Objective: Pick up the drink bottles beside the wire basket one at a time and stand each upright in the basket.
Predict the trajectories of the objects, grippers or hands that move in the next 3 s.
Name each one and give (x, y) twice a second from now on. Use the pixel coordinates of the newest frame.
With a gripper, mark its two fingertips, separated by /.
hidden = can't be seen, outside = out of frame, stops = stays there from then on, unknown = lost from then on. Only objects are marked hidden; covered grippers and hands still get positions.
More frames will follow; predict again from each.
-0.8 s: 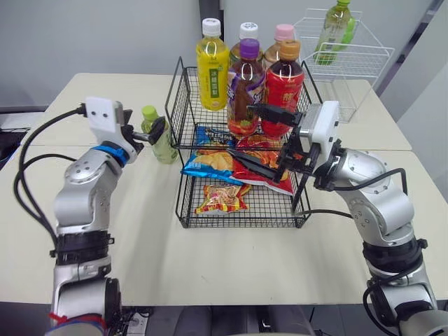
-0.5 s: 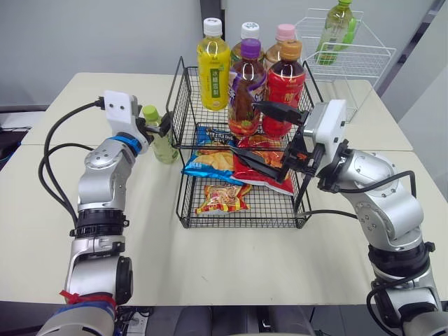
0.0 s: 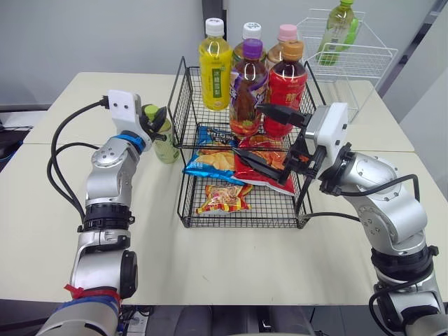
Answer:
light green tea bottle: (160, 137) (148, 120) (150, 27) (193, 73) (208, 79) (211, 80) (211, 80)
left gripper: (146, 106)/(165, 107) (126, 91)/(150, 91) outside (191, 16)/(210, 32) (193, 28)/(215, 47) (133, 47)/(161, 66) (87, 120)/(116, 133)
right gripper: (255, 106)/(232, 149) (259, 99)/(233, 141) (263, 96)/(236, 138) (266, 96)/(237, 136) (273, 91)/(242, 131) (298, 65)/(264, 112) (374, 95)/(347, 123)

